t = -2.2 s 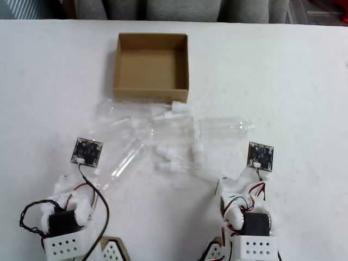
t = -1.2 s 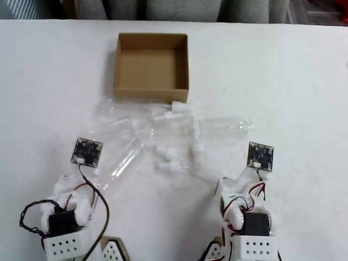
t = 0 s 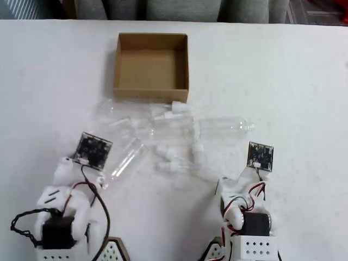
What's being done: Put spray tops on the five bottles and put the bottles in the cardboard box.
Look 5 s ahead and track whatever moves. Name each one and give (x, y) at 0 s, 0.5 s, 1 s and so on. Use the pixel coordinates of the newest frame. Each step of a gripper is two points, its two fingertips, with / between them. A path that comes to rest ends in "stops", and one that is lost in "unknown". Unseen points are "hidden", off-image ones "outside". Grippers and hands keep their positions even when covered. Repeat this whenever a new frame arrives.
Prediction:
clear plastic bottle: (125, 162) (125, 162) (125, 162) (120, 161) (115, 161) (82, 156) (33, 152) (23, 163) (14, 174) (19, 167) (23, 157)
clear plastic bottle: (110, 132) (110, 132) (110, 132) (104, 132) (97, 132) stops
left gripper: (85, 174)/(91, 176) (91, 165)/(99, 167) (98, 159)/(130, 171) (102, 159)/(131, 173) (102, 161)/(123, 174) (74, 162)/(94, 167) (27, 166)/(49, 159) (14, 177)/(27, 169) (0, 188)/(5, 179) (12, 175)/(24, 188) (32, 168)/(47, 186)

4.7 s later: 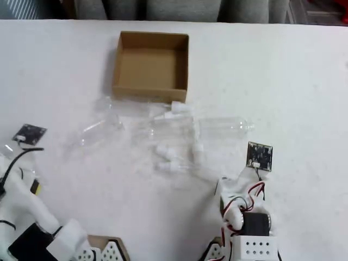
clear plastic bottle: (20, 162) (25, 154) (30, 150) (30, 139) (34, 142) (28, 155) (30, 164) (32, 166) (29, 169) (27, 171) (27, 171)
left gripper: (24, 171)/(39, 190) (37, 166)/(53, 184) (54, 158)/(71, 175) (42, 150)/(63, 157) (40, 139)/(57, 154) (39, 145)/(45, 166) (43, 157)/(51, 181) (41, 152)/(58, 171) (33, 151)/(54, 170) (19, 160)/(22, 185) (22, 163)/(20, 189)

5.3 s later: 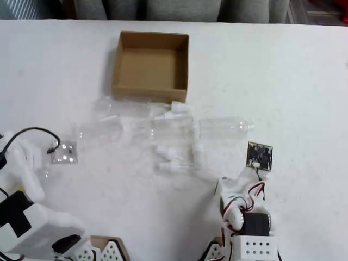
clear plastic bottle: (27, 171) (39, 169) (47, 170) (55, 171) (57, 170) stops
left gripper: (26, 164)/(24, 189) (42, 162)/(60, 181) (40, 162)/(73, 169) (34, 159)/(75, 164) (30, 156)/(64, 160) (34, 160)/(75, 156) (38, 155)/(75, 154) (43, 151)/(76, 151) (44, 150)/(78, 153) stops

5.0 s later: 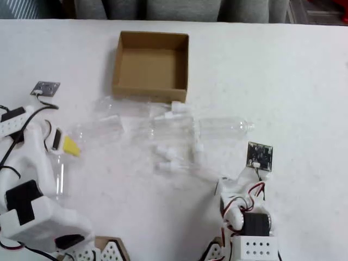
clear plastic bottle: (59, 169) (54, 170) (53, 172) (56, 180) (55, 183) (53, 184) (51, 186) (53, 185) (58, 184) (62, 183) (58, 183)
left gripper: (45, 151)/(79, 155) (44, 152)/(71, 157) (42, 146)/(68, 149) (40, 142)/(76, 144) (42, 154)/(79, 157) (43, 159)/(80, 162) (44, 165)/(80, 168) (42, 166)/(78, 167) (39, 165)/(74, 165) (36, 165)/(71, 162) (40, 164)/(75, 163)

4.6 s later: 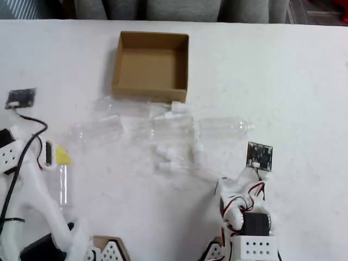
clear plastic bottle: (63, 183) (57, 183) (52, 184) (49, 183) (48, 183) (47, 182) (43, 178) (40, 168) (49, 162) (63, 161) (62, 162)
left gripper: (36, 165)/(70, 162) (40, 164)/(76, 163) (45, 163)/(81, 164) (47, 162)/(84, 168) (48, 161)/(84, 171) (47, 156)/(78, 167) (44, 153)/(64, 161) (37, 144)/(59, 145) (34, 143)/(62, 137) (36, 153)/(72, 147) (41, 158)/(76, 151)

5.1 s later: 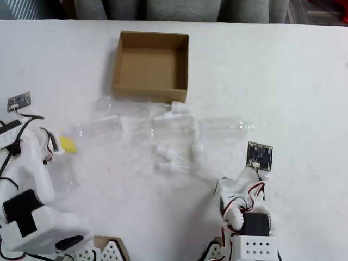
clear plastic bottle: (61, 163) (63, 162) (64, 146) (87, 113) (92, 116) (91, 122) (71, 131) (59, 137) stops
left gripper: (42, 159)/(77, 151) (52, 158)/(77, 152) (52, 139)/(76, 134) (76, 103)/(102, 100) (79, 107)/(106, 104) (77, 112)/(105, 109) (55, 123)/(81, 117) (42, 129)/(67, 121) stops
right gripper: (254, 185)/(248, 184) (254, 185)/(248, 184) (256, 181)/(250, 180) (261, 176)/(255, 176) (256, 167)/(250, 169) (244, 163)/(239, 166) (201, 172)/(200, 177) (174, 174)/(176, 182) (173, 166)/(175, 178) (172, 163)/(173, 177) (167, 158)/(166, 173)

